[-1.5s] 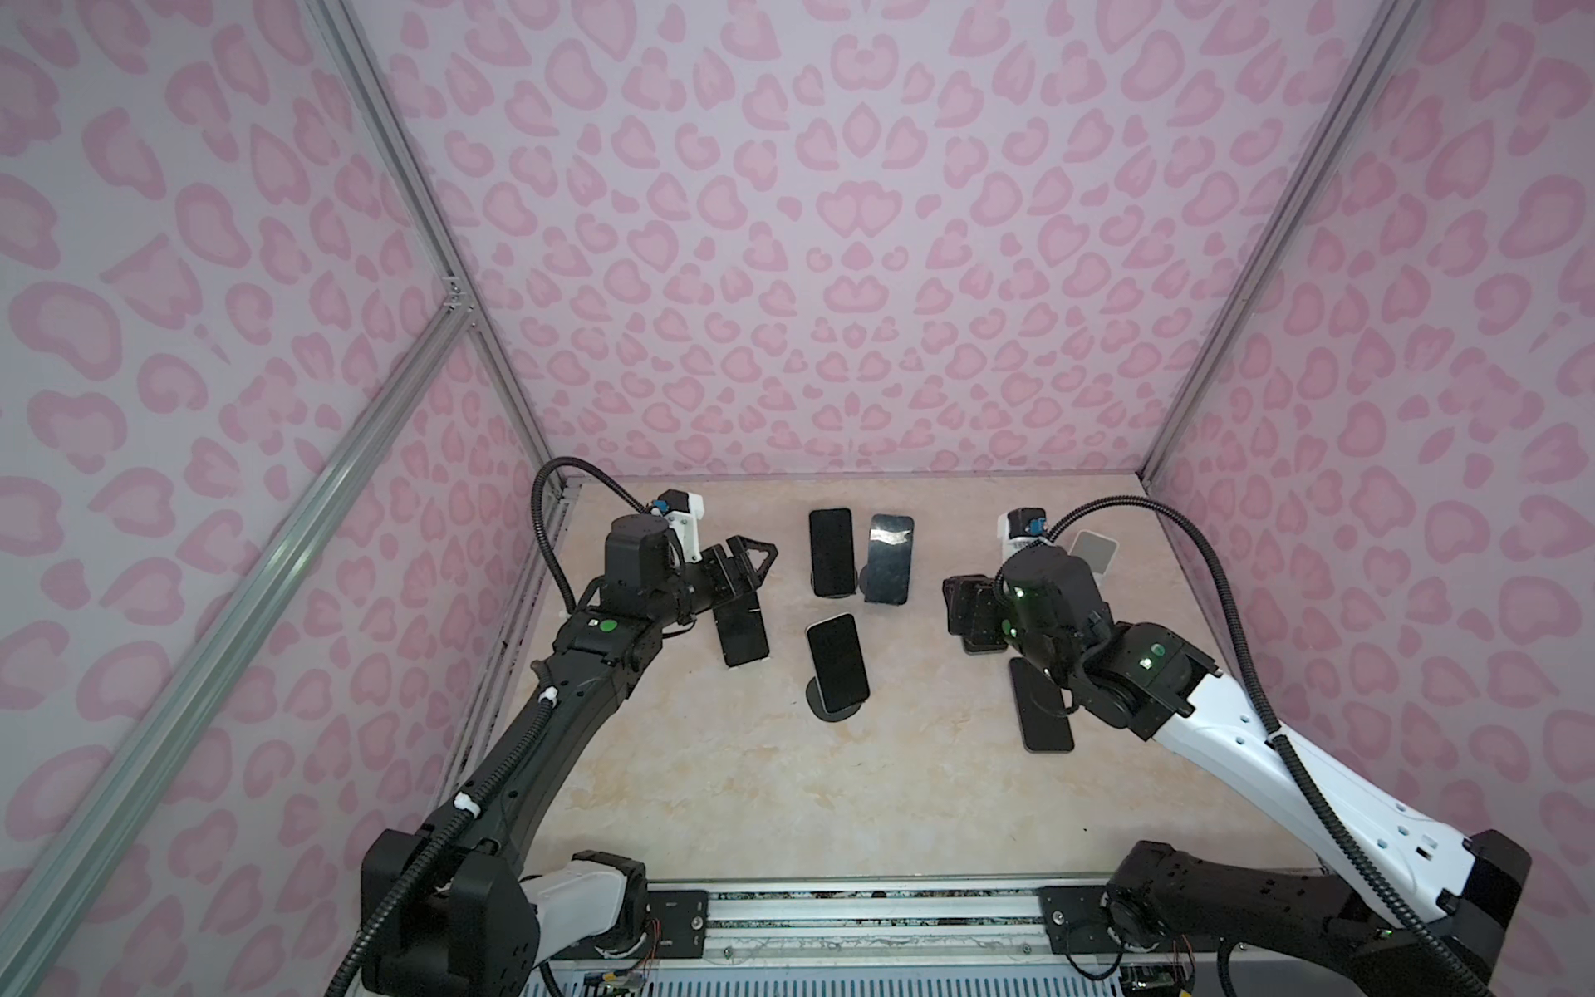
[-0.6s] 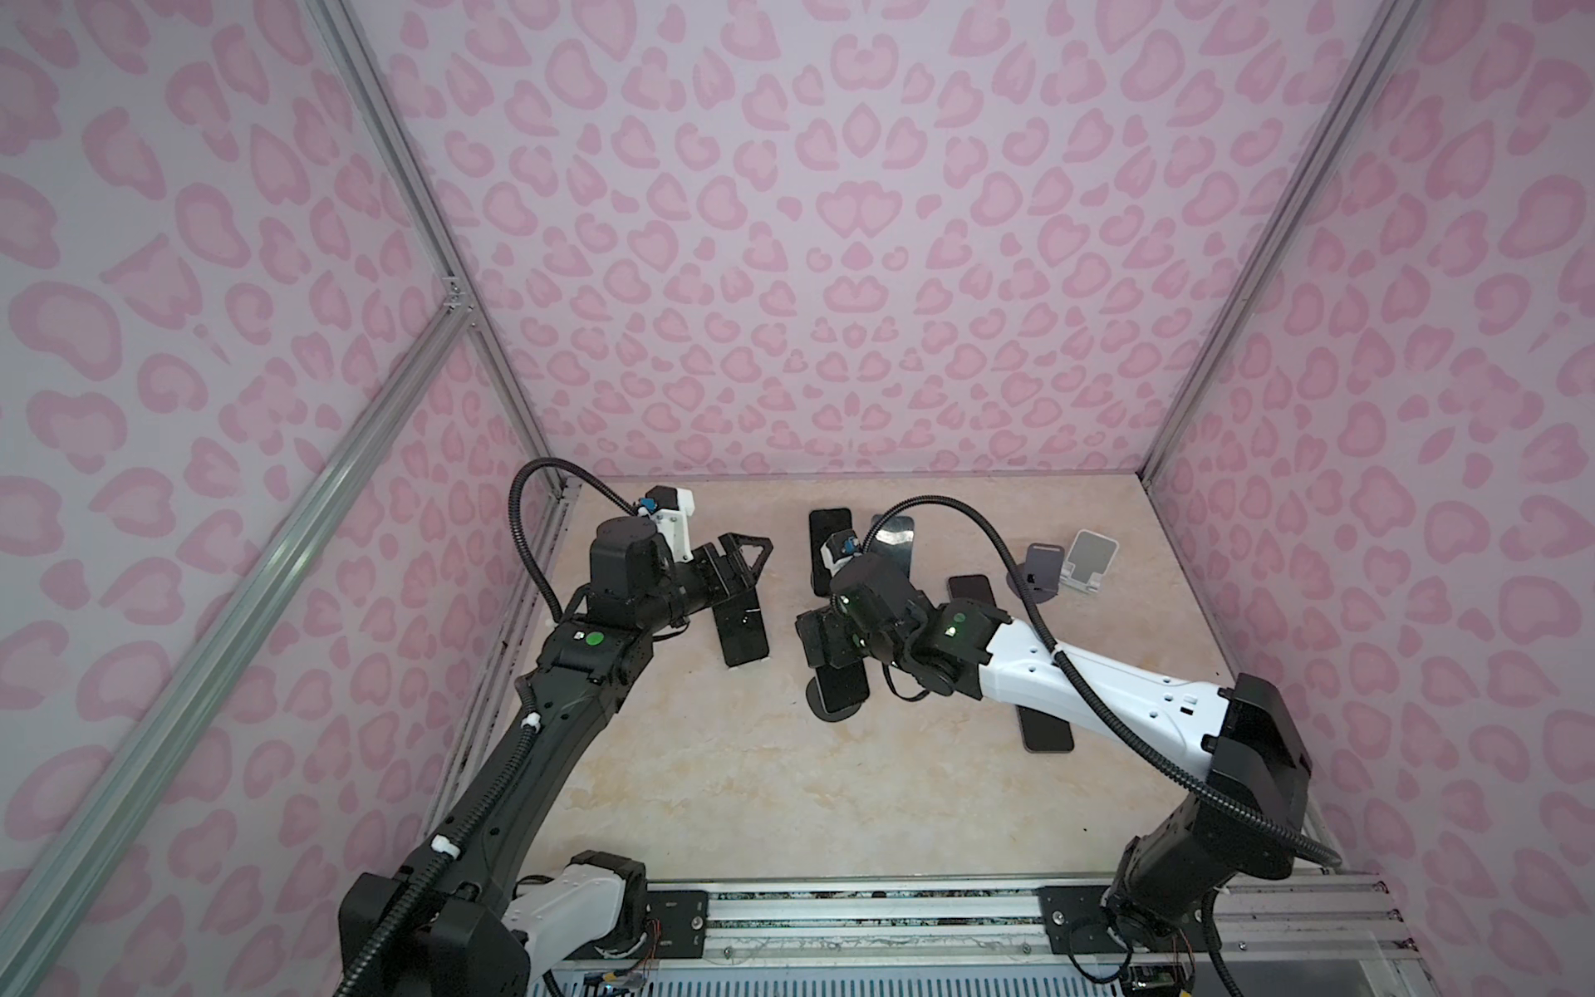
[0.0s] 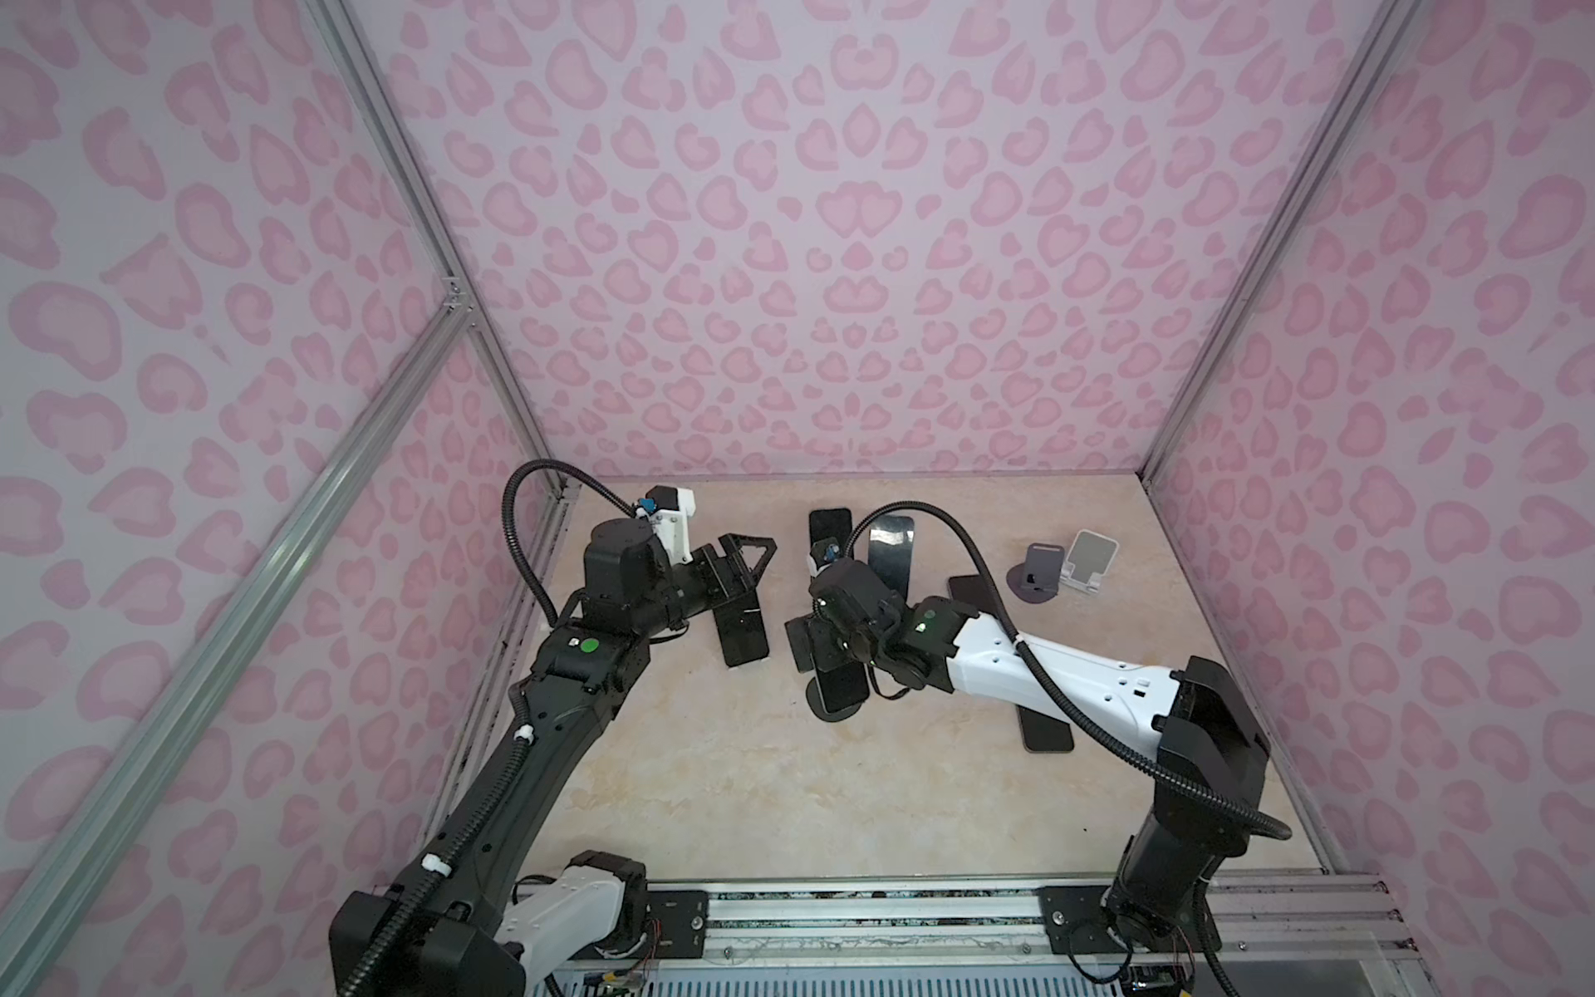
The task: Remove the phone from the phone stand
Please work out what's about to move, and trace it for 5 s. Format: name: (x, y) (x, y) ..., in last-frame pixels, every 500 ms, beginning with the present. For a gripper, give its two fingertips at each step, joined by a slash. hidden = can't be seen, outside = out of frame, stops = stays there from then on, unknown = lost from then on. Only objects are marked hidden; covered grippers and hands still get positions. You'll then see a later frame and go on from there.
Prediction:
black smartphone: (837, 661) (837, 661) (837, 661) (838, 658) (840, 648) (857, 647) (874, 646) (922, 675) (966, 713) (980, 728) (984, 735)
robot's left gripper: (739, 561)/(774, 545) (739, 562)/(775, 545) (740, 562)/(775, 545) (740, 562)/(775, 545) (740, 562)/(776, 545) (742, 562)/(777, 545) (746, 564)/(781, 548) (782, 581)/(817, 568) stops
robot's right gripper: (790, 635)/(851, 611) (797, 627)/(852, 608) (803, 629)/(846, 614) (807, 629)/(851, 613) (809, 621)/(854, 606) (814, 623)/(860, 605) (843, 614)/(890, 599) (895, 641)/(943, 629) (943, 677)/(990, 672) stops

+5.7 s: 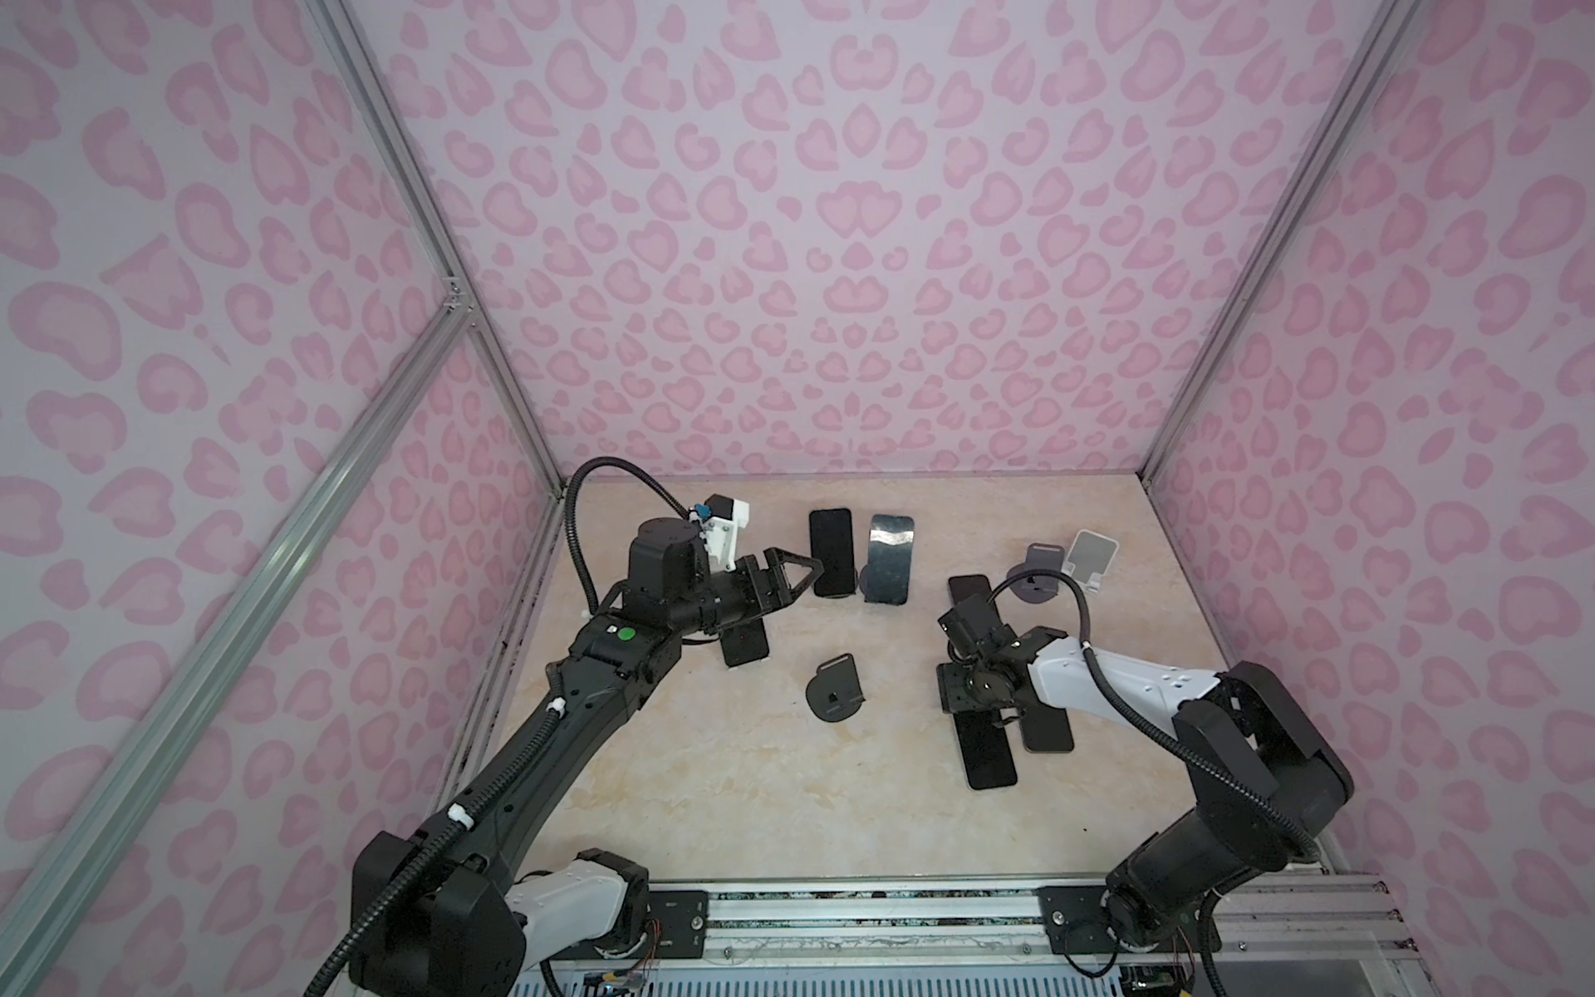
robot's left gripper: (790, 582)/(822, 568) (790, 582)/(823, 568) (789, 582)/(822, 568) (788, 581)/(822, 568) (778, 575)/(813, 564) (735, 561)/(774, 545) (792, 640)/(854, 628) (818, 665)/(884, 647) (819, 680)/(875, 667) (811, 675)/(857, 664) (815, 669)/(853, 662)
robot's right gripper: (945, 693)/(989, 688) (942, 686)/(985, 682) (944, 685)/(989, 682) (944, 676)/(989, 674) (929, 652)/(988, 648) (892, 645)/(951, 633) (959, 627)/(1023, 633) stops

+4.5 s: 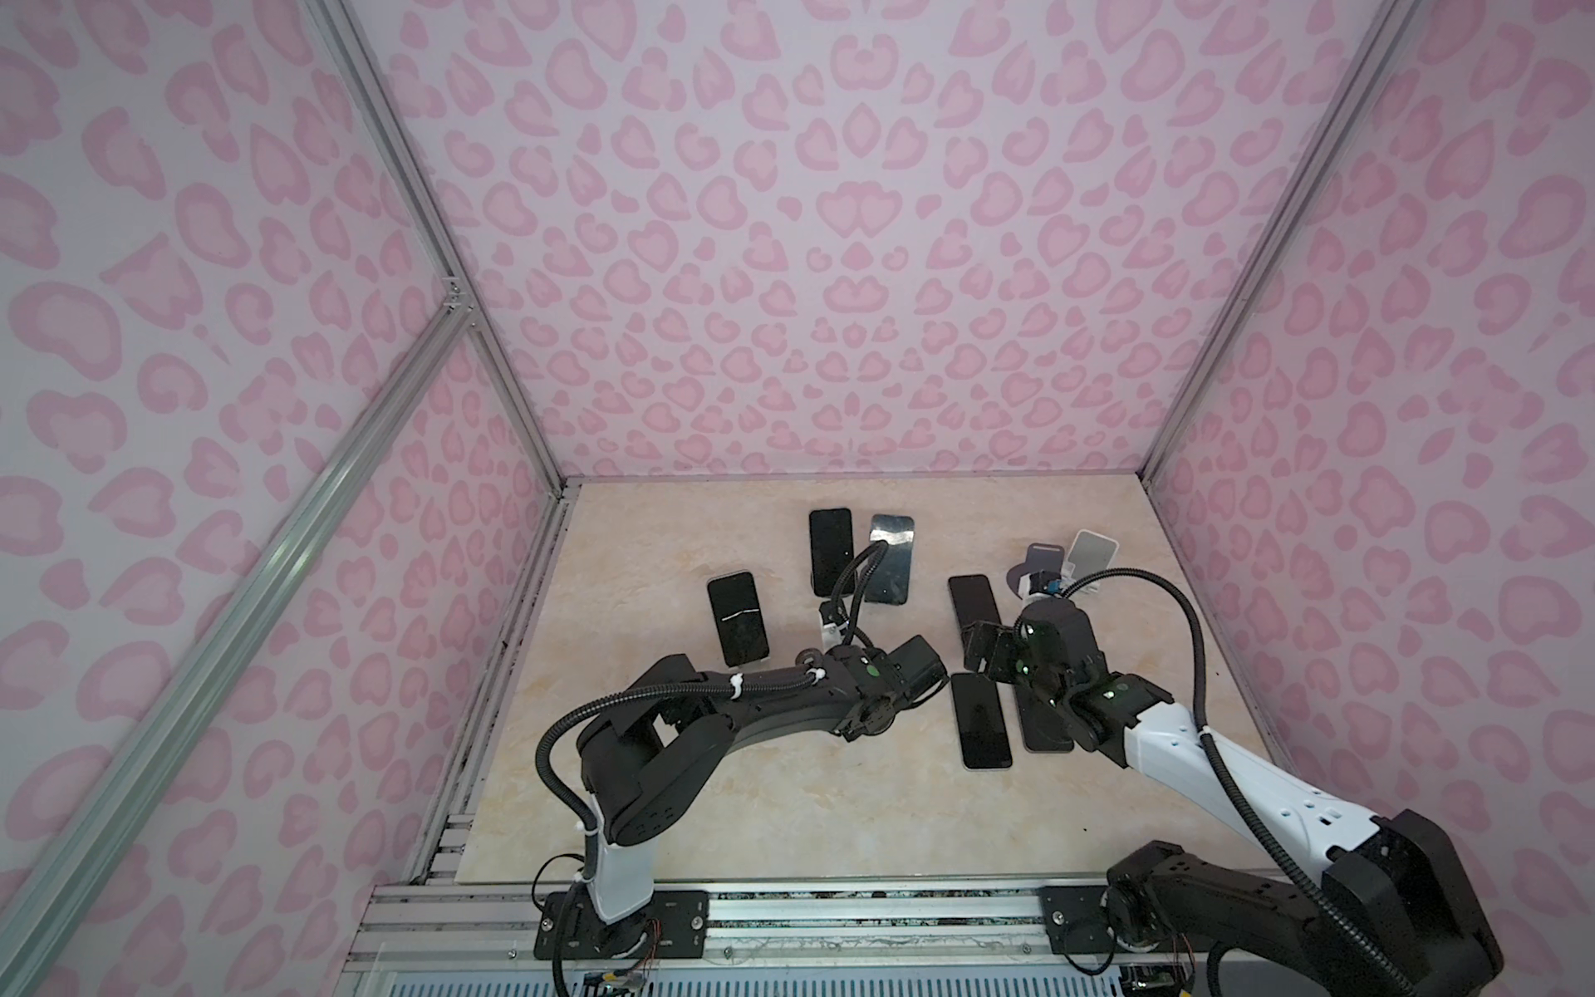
robot's left gripper: (811, 675)/(857, 664) (815, 669)/(853, 662) (697, 602)/(740, 585) (558, 629)/(590, 601) (571, 644)/(599, 617) (568, 661)/(605, 625) (540, 637)/(593, 584) (577, 647)/(631, 601) (611, 644)/(661, 611) (644, 642)/(695, 615) (690, 630)/(748, 613)

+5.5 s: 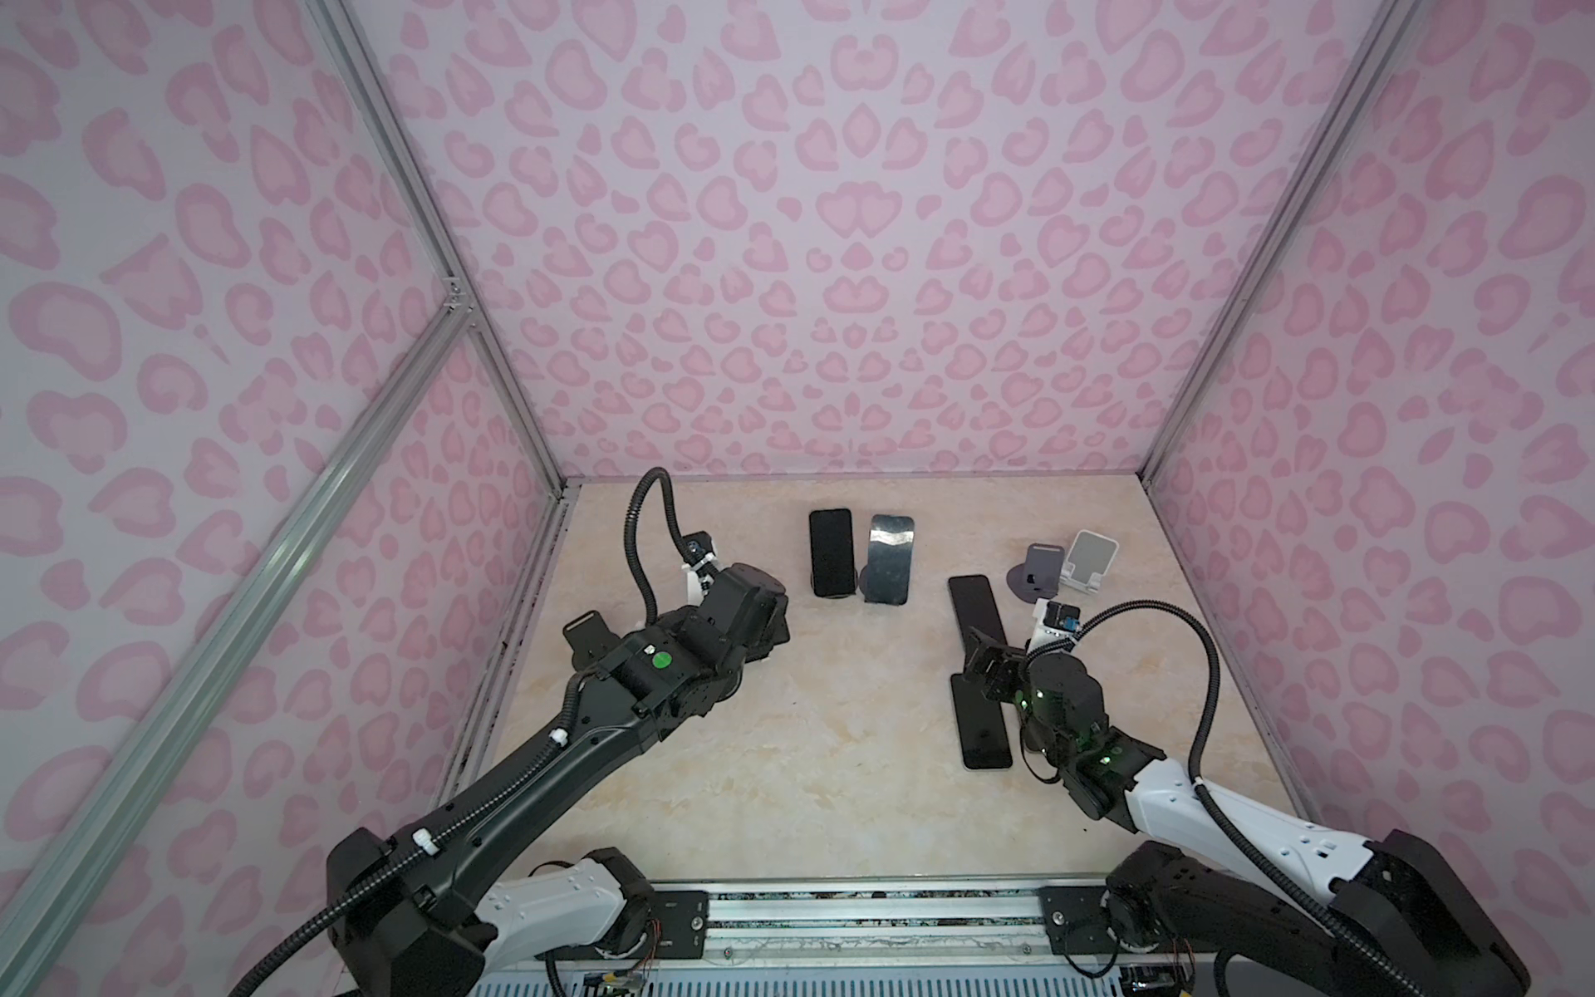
robot's left gripper: (695, 616)/(766, 598) (697, 613)/(767, 596) (711, 603)/(777, 593) (701, 603)/(764, 590) (703, 597)/(763, 581) (699, 593)/(758, 577) (706, 587)/(760, 575) stops

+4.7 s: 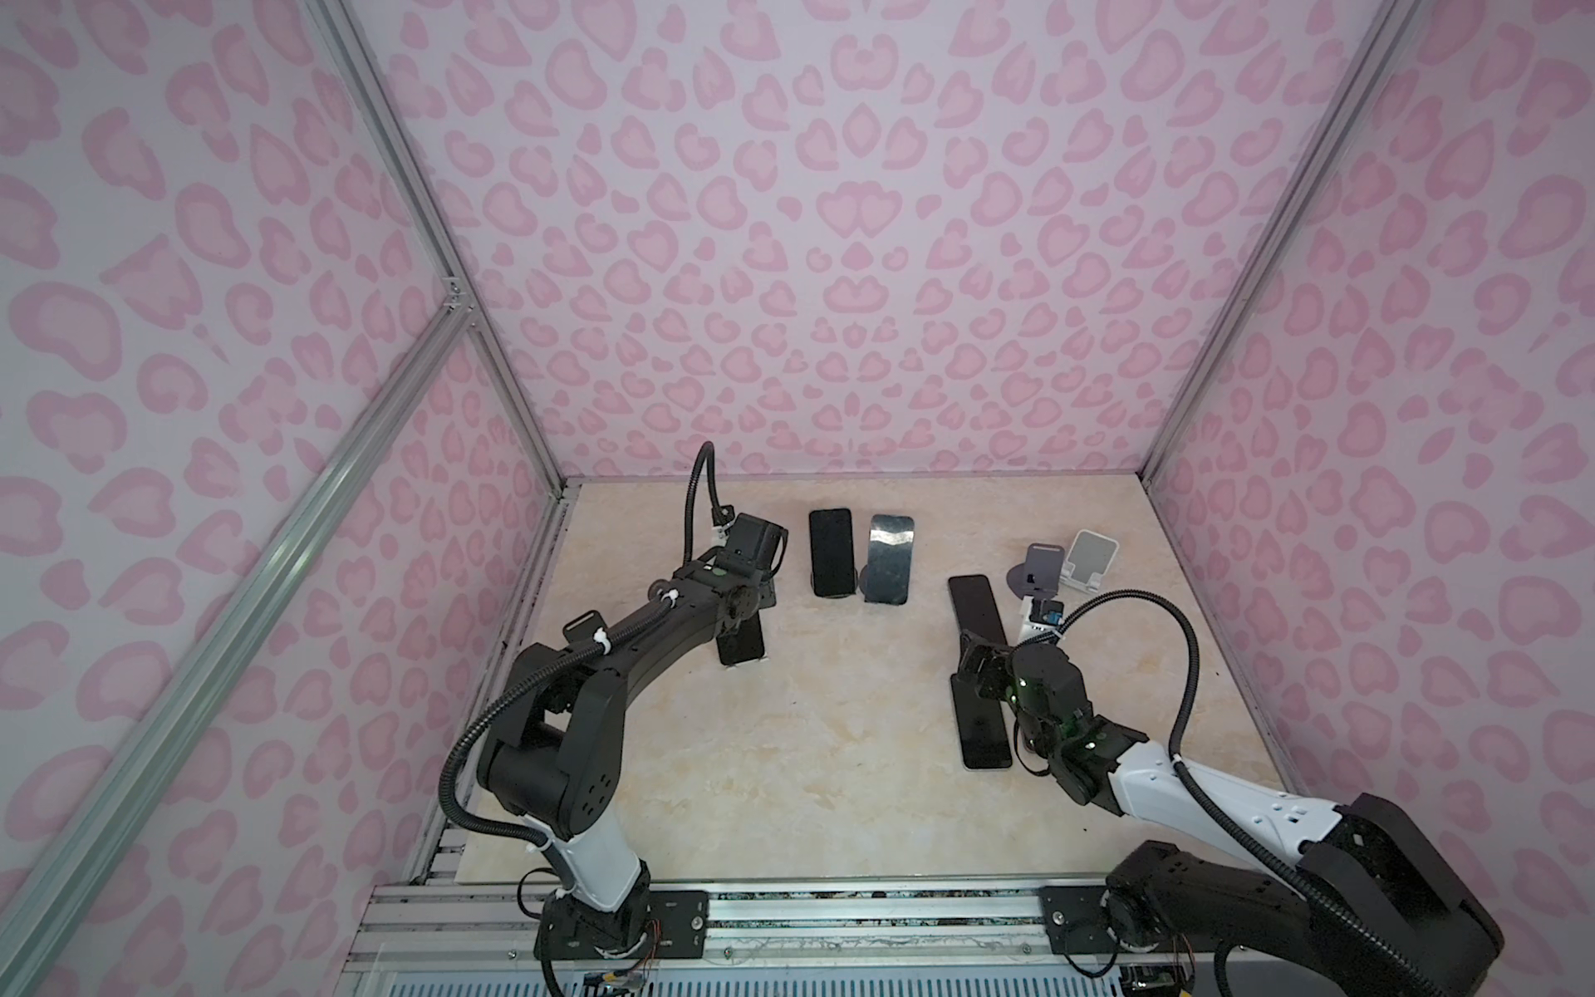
black smartphone: (735, 618) (739, 615) (766, 632) (810, 663) (850, 692) (875, 712) (900, 731) (908, 738) (910, 740) (914, 734) (917, 729)
robot's left gripper: (708, 586)/(754, 579) (706, 579)/(753, 573) (733, 590)/(783, 588) (772, 614)/(823, 615) (835, 651)/(885, 655) (878, 676)/(928, 681) (886, 689)/(935, 693) stops
robot's right gripper: (963, 635)/(1022, 644) (963, 634)/(1022, 644) (964, 633)/(1023, 643) (972, 630)/(1032, 641) (990, 629)/(1051, 645) (999, 628)/(1060, 646) (1002, 629)/(1063, 648) stops

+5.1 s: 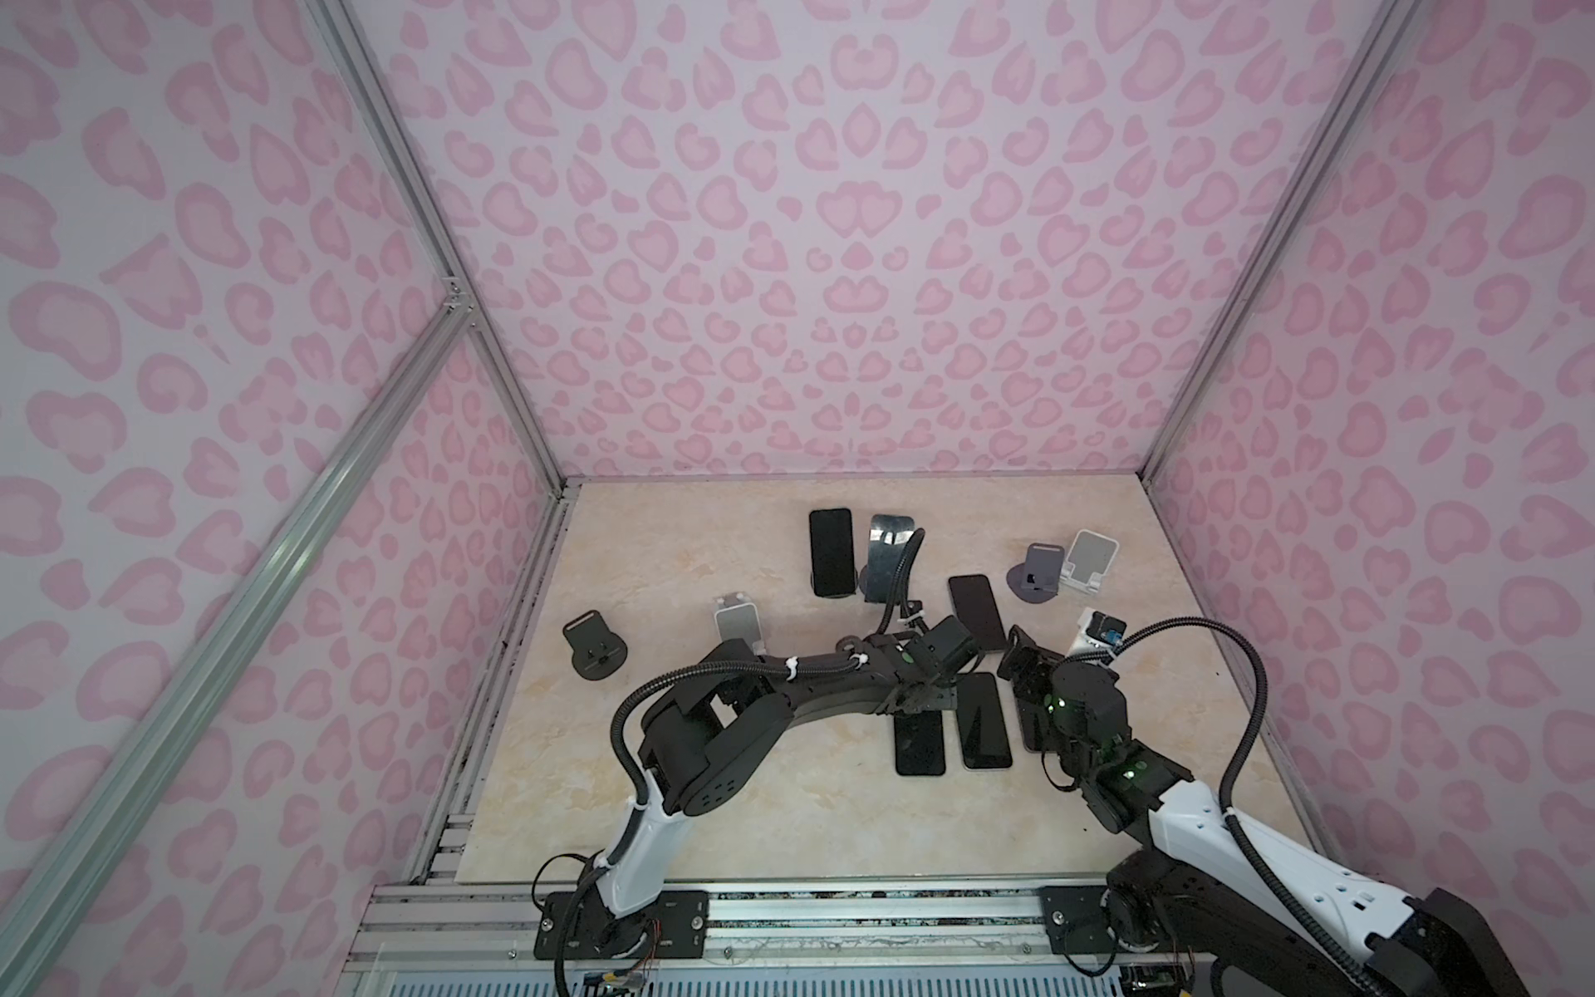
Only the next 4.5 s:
robot's left gripper: (894, 689)/(940, 690) (899, 685)/(945, 686) (898, 685)/(944, 686) (897, 688)/(943, 689) (890, 693)/(939, 695) (882, 696)/(935, 699) (883, 699)/(936, 703) (881, 697)/(942, 702) (879, 672)/(943, 680) (809, 598)/(878, 605)

